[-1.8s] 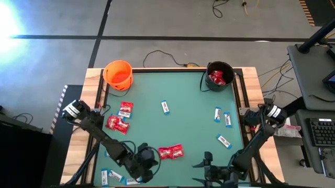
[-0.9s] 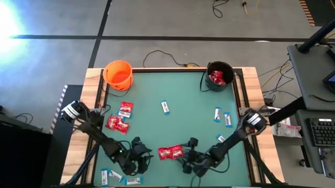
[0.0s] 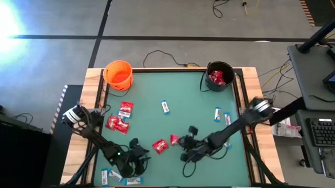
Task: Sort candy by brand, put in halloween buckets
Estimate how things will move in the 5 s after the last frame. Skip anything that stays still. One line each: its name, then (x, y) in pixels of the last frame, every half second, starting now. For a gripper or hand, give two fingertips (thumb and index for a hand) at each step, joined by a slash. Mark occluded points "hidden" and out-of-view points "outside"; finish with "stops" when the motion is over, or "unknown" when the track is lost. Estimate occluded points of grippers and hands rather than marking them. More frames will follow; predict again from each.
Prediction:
red candy packet: (175, 139) (214, 73) hidden hidden (218, 74) stops
red candy packet: (160, 146) (160, 146) (160, 146) (160, 146) (161, 146) (171, 140) (178, 134) (178, 133) (181, 128) (195, 107) (210, 86)
robot's left gripper: (149, 153)/(150, 158) (151, 144)/(153, 149) (153, 156)/(155, 162) (155, 157)/(156, 163) (154, 150)/(157, 155) (165, 138)/(168, 142) (175, 129)/(178, 133) (171, 140)/(173, 145) (167, 137)/(168, 142) (153, 134)/(155, 140) (123, 127)/(125, 132)
robot's right gripper: (177, 141)/(178, 140) (215, 78)/(216, 78) (225, 74)/(226, 74) (220, 76)/(223, 75) (214, 81)/(222, 77) (206, 140)/(206, 132) (195, 139)/(198, 129) (181, 138)/(183, 127) (180, 136)/(181, 128) (180, 132)/(181, 130) (206, 95)/(207, 94)

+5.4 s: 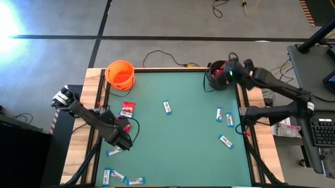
red candy packet: (124, 126) (124, 126) (124, 126) (124, 126) (125, 126) (126, 126) (127, 126) (153, 130) (169, 133) stops
red candy packet: (115, 122) hidden hidden hidden hidden hidden (118, 124) (141, 125) (155, 126) stops
red candy packet: (128, 108) (128, 108) (128, 108) (128, 108) (129, 107) (129, 107) (129, 106) hidden (128, 104) (133, 106) (157, 120)
blue and white candy bar: (120, 118) hidden hidden hidden hidden hidden hidden hidden (131, 119) stops
robot's left gripper: (115, 120)/(117, 125) (114, 124)/(117, 128) (112, 122)/(115, 126) (109, 119)/(112, 123) (110, 121)/(112, 126) (112, 116)/(114, 120) (121, 121)/(121, 123) (151, 114)/(152, 117) (135, 102)/(136, 103) (130, 103)/(131, 103) (158, 121)/(158, 121)
robot's right gripper: (227, 67)/(228, 67) (226, 72)/(226, 72) (220, 75)/(222, 74) (214, 72)/(221, 69) (197, 84)/(203, 77) (191, 104)/(195, 96) (190, 112)/(193, 104) (190, 113)/(193, 105) (192, 123)/(194, 114) (193, 125)/(194, 116) (193, 127)/(194, 119)

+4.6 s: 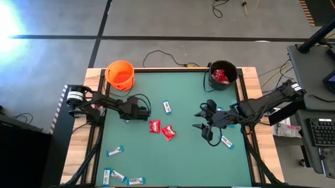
red candy packet: (155, 126) (155, 129) (156, 132) stops
red candy packet: (134, 106) (163, 123) (166, 122) (167, 120) (168, 120) (183, 107) hidden hidden hidden (221, 72) (221, 72)
robot's left gripper: (133, 104)/(133, 104) (161, 126)/(161, 126) (154, 131)/(154, 131) (149, 141)/(149, 141) (143, 150)/(143, 150) (143, 147)/(143, 147) (146, 140)/(146, 140) (144, 141)/(144, 141) (139, 133)/(139, 133) (142, 131)/(142, 131) (144, 138)/(144, 138)
robot's right gripper: (193, 125)/(194, 116) (193, 127)/(194, 119) (182, 137)/(183, 129) (166, 125)/(172, 116) (168, 123)/(171, 119) (183, 116)/(183, 115) (218, 74)/(219, 73) (222, 73)/(222, 73) (220, 73)/(225, 71) (196, 91)/(201, 86) (178, 137)/(181, 129)

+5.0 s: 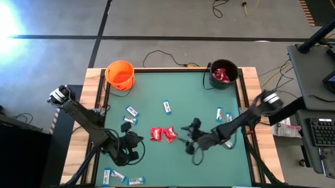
red candy packet: (170, 134) (170, 136) (169, 138) (174, 137) (190, 123) (205, 110) (212, 91) (215, 75) (219, 72) hidden (224, 77)
robot's left gripper: (144, 138)/(144, 138) (142, 141)/(142, 141) (142, 141)/(142, 141) (146, 145)/(146, 145) (149, 129)/(149, 129) (153, 117)/(153, 117) (159, 124)/(159, 124) (161, 125)/(161, 125) (163, 127)/(163, 127) (164, 131)/(165, 132) (158, 133)/(161, 139)
robot's right gripper: (178, 137)/(181, 129) (167, 138)/(170, 129) (166, 137)/(168, 133) (175, 139)/(176, 137) (193, 125)/(193, 124) (206, 113)/(206, 112) (215, 91)/(216, 90) (219, 78)/(219, 78) (221, 74)/(222, 73) (222, 73)/(224, 72) (220, 74)/(228, 70)

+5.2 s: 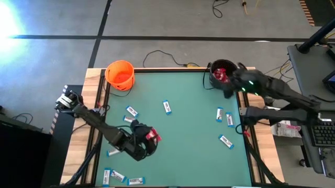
red candy packet: (153, 136) (153, 136) (154, 136) (164, 135) (188, 131) (191, 131) (190, 132) (189, 133) hidden hidden hidden
robot's left gripper: (153, 128)/(158, 135) (151, 129)/(156, 137) (147, 134)/(152, 142) (157, 133)/(162, 140) (179, 136)/(183, 144) (160, 141)/(164, 149) (149, 137)/(153, 143) (147, 137)/(151, 142) (145, 140)/(149, 146) (136, 140)/(140, 146) (140, 139)/(144, 145)
robot's right gripper: (219, 83)/(226, 78) (206, 111)/(208, 104) (199, 133)/(200, 124) (198, 151)/(197, 141) (197, 154)/(197, 145) (191, 139)/(194, 132) (188, 133)/(190, 127) (189, 133)/(190, 131) (192, 114)/(192, 114) (222, 71)/(222, 71) (221, 68)/(222, 68)

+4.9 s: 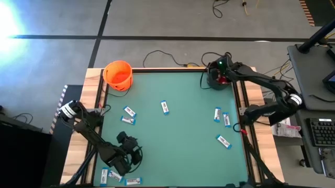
blue and white candy bar: (165, 107) (165, 107) (165, 107) (165, 106) (165, 106) (165, 102) (160, 103) (161, 103) (157, 98) (150, 84) hidden
human hand on the right: outside outside outside outside outside outside outside (48, 154)/(51, 160) (71, 109)/(70, 114) (74, 51)/(75, 56) (68, 19)/(69, 25)
robot's left gripper: (138, 140)/(142, 147) (145, 135)/(149, 142) (146, 133)/(149, 141) (158, 113)/(166, 117) (163, 105)/(172, 105) (162, 104)/(166, 104) (158, 105)/(162, 106) (158, 106)/(162, 107) (154, 98)/(158, 100) (148, 87)/(152, 88) (141, 79)/(145, 79)
robot's right gripper: (223, 68)/(223, 68) (220, 65)/(225, 64) (194, 87)/(199, 82) (187, 111)/(191, 103) (190, 118)/(194, 110) (194, 127)/(197, 118) (204, 148)/(204, 138) (210, 169)/(210, 159) (213, 174)/(213, 165) stops

